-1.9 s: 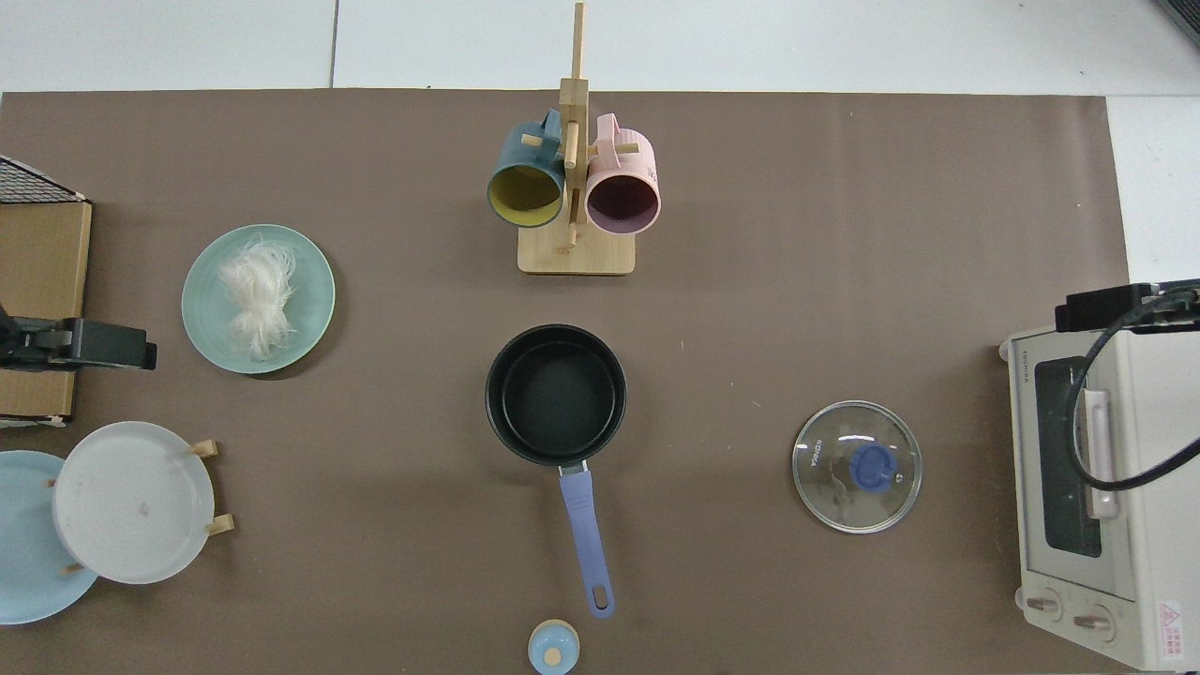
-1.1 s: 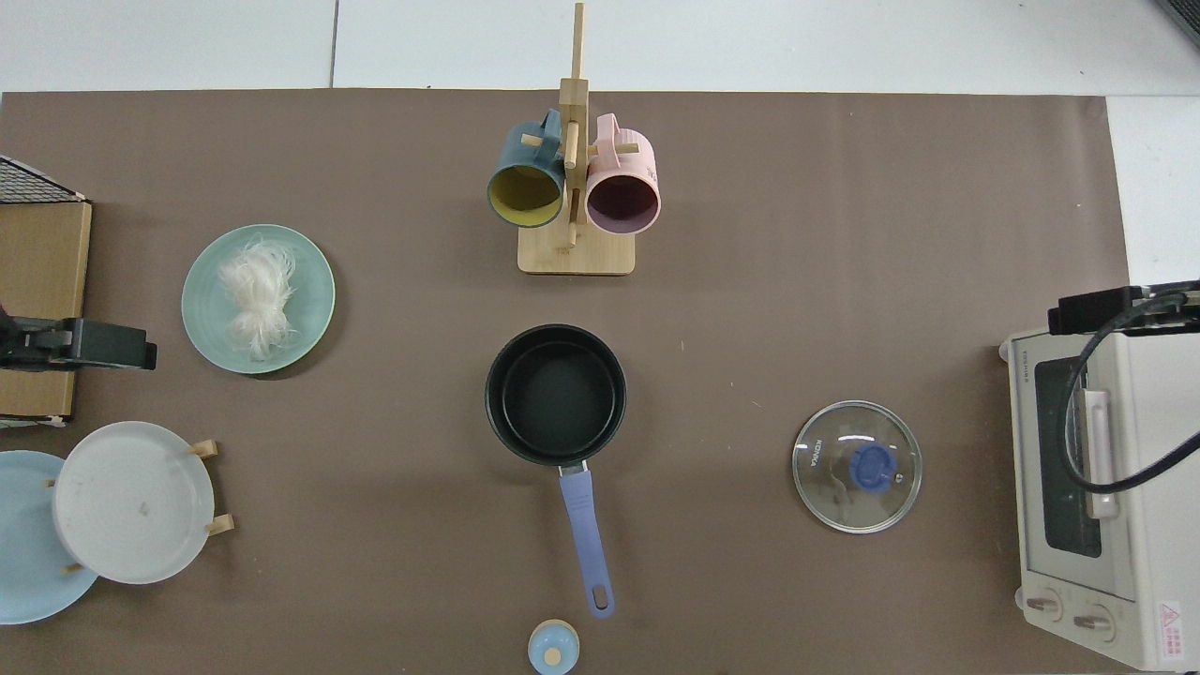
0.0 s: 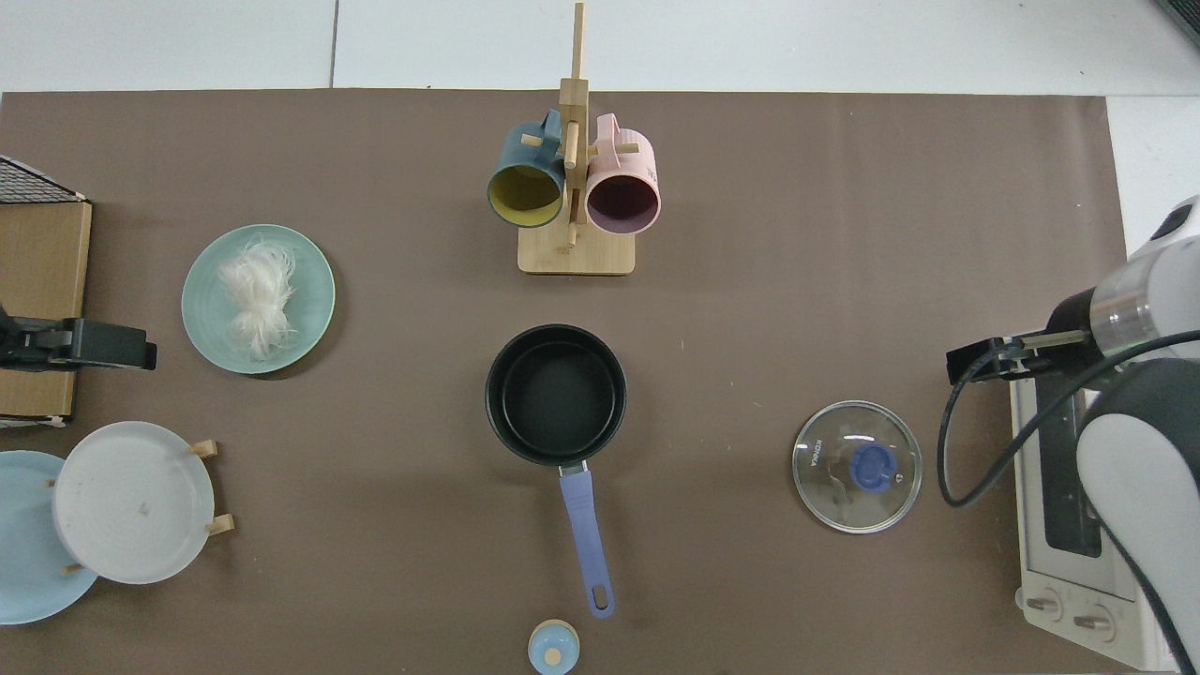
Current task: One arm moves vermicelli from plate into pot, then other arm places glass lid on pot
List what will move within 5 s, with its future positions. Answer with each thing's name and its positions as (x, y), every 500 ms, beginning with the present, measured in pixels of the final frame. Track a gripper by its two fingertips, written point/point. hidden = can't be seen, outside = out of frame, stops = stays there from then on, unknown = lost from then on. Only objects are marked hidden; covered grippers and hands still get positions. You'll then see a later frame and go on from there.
glass lid with blue knob: (857, 467) (857, 467) (857, 467) (857, 467) (857, 467) (858, 462) (866, 447) (861, 431) stops
robot's right gripper: (1048, 366)/(958, 375) (982, 396)/(902, 402) (945, 421)/(870, 422) (904, 448)/(834, 449) (903, 473)/(835, 472) (890, 479)/(845, 478) (880, 474)/(859, 473) (872, 462)/(872, 462) (877, 453)/(877, 453) (894, 438)/(889, 438) (925, 437)/(868, 433)

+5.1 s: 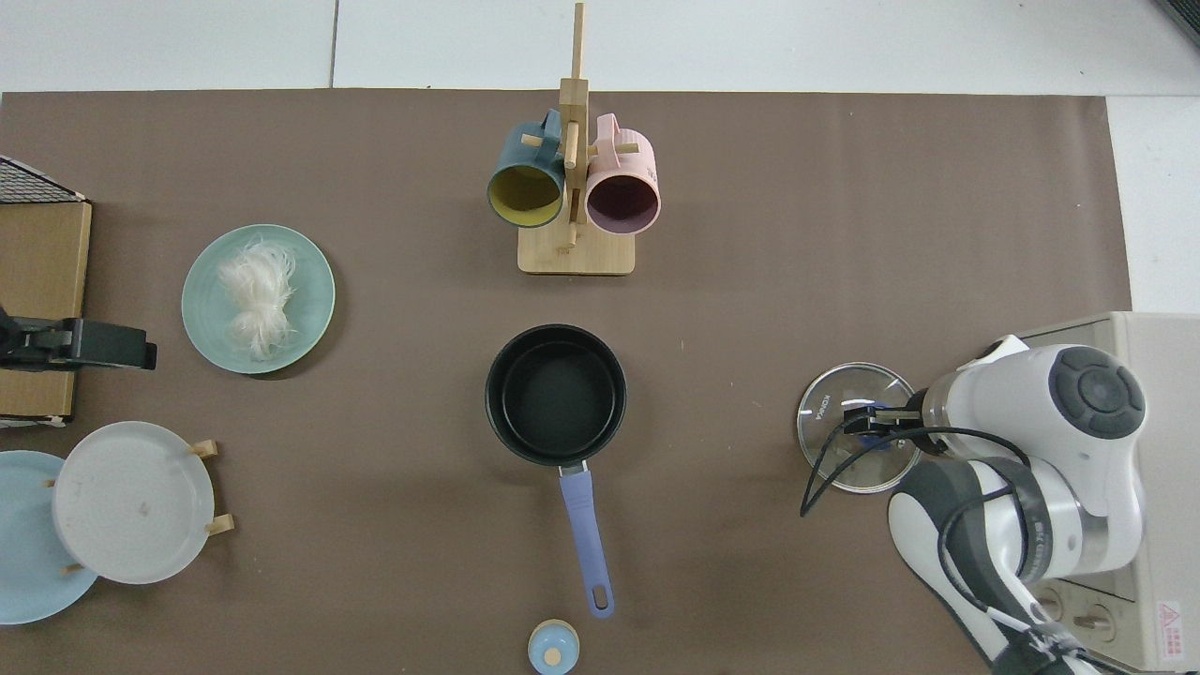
glass lid with blue knob: (859, 427) (859, 427) (859, 427) (861, 427) (870, 423) (899, 402) (933, 382) (974, 366) (989, 362) (957, 361) (961, 358)
robot's left gripper: (148, 357)/(45, 359) (148, 357)/(45, 359) (148, 357)/(45, 359) (148, 357)/(45, 359) (148, 357)/(45, 359) (148, 357)/(45, 359) (149, 357)/(45, 359) (154, 311)/(55, 319) (224, 245)/(152, 275) (246, 243)/(184, 276) (283, 277)/(217, 293)
robot's right gripper: (925, 432)/(858, 427) (903, 419)/(843, 415) (899, 420)/(843, 417) (885, 426)/(852, 424) (890, 419)/(859, 417) (918, 396)/(884, 394) (954, 372)/(918, 372) (1005, 355)/(965, 354) (1018, 350)/(978, 352) (982, 349)/(941, 353) (988, 344)/(947, 348)

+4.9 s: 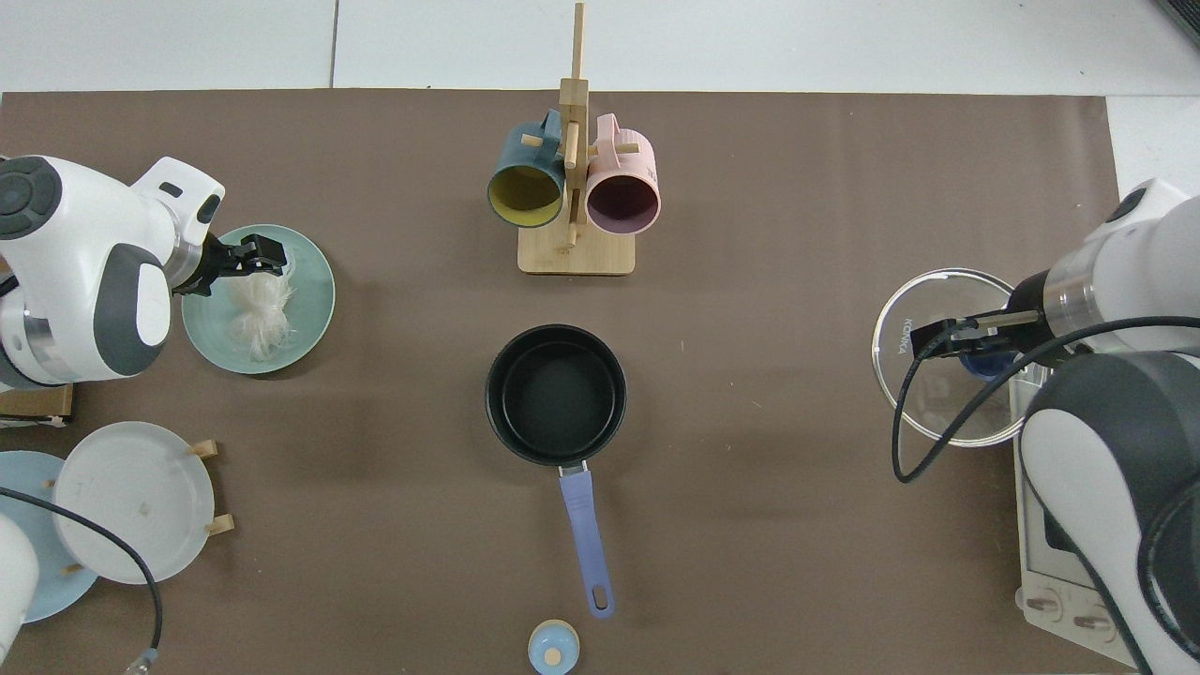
glass lid with blue knob: (962, 356) (961, 367) (965, 372) (981, 399) (986, 394) (979, 379) (968, 370) (956, 365) (933, 364) (870, 368) (770, 390)
white vermicelli bundle: (259, 296) (258, 297) (257, 298) (267, 281) (420, 328) (524, 388) (563, 418) (568, 422) (568, 415) stops
robot's left gripper: (277, 269)/(211, 288) (290, 289)/(226, 303) (275, 291)/(243, 298) (269, 265)/(240, 272) (442, 304)/(409, 311) (539, 365)/(507, 368) (576, 397)/(547, 400) (582, 402)/(555, 405) (588, 397)/(548, 402) (530, 338)/(452, 355) (341, 342)/(243, 358)
robot's right gripper: (987, 344)/(946, 348) (987, 352)/(946, 357) (983, 355)/(943, 364) (1014, 385)/(974, 398) (1010, 378)/(969, 392) (1000, 361)/(961, 373) (996, 354)/(956, 366) (978, 347)/(939, 359) (969, 349)/(930, 358) (923, 348)/(885, 356) (794, 374)/(755, 374)

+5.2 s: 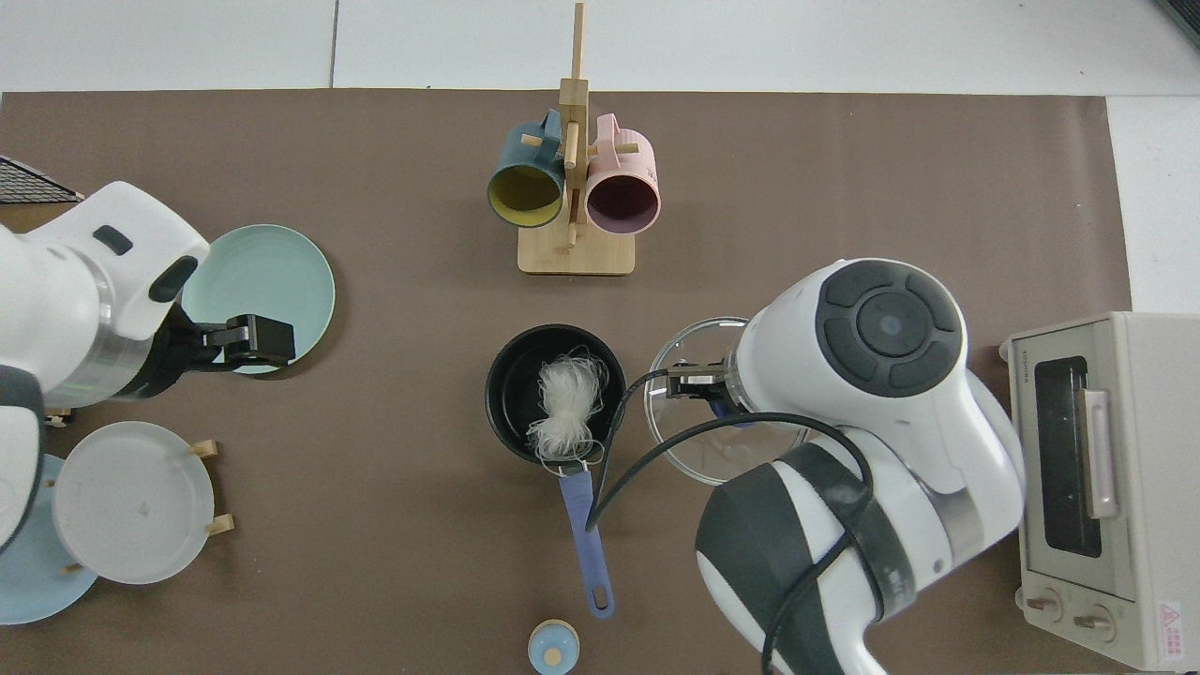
glass lid with blue knob: (731, 401) (616, 408) (572, 398) hidden (555, 392) stops
robot's left gripper: (282, 355)/(179, 371) (229, 357)/(126, 373) stops
robot's right gripper: (757, 389)/(718, 388) (648, 397)/(610, 391) (598, 385)/(564, 378) (571, 382)/(539, 373) (580, 378)/(548, 369) (576, 385)/(544, 375) (578, 387)/(547, 376) (579, 386)/(548, 376) (579, 386)/(548, 376) (590, 381)/(544, 367) (613, 374)/(538, 351)

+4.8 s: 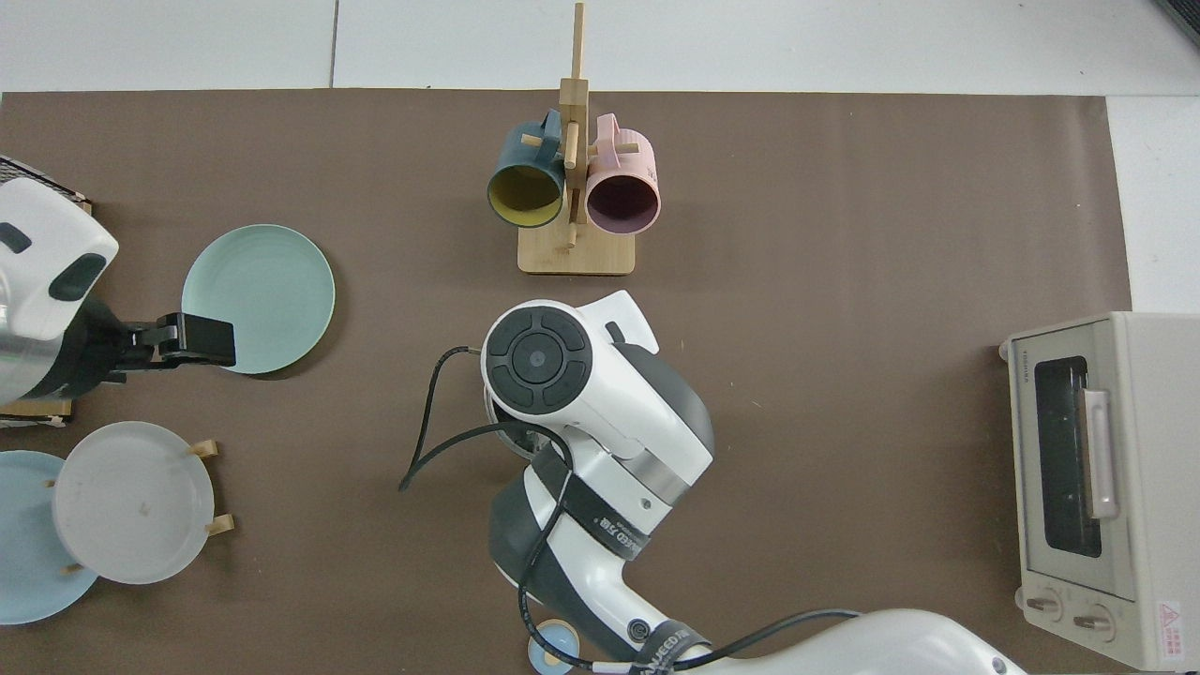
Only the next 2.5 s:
robot's right gripper: (608, 380)/(537, 360) (656, 358)/(572, 338) (863, 301)/(766, 300) (1076, 291)/(971, 304) outside/(1095, 340) outside/(1104, 359)

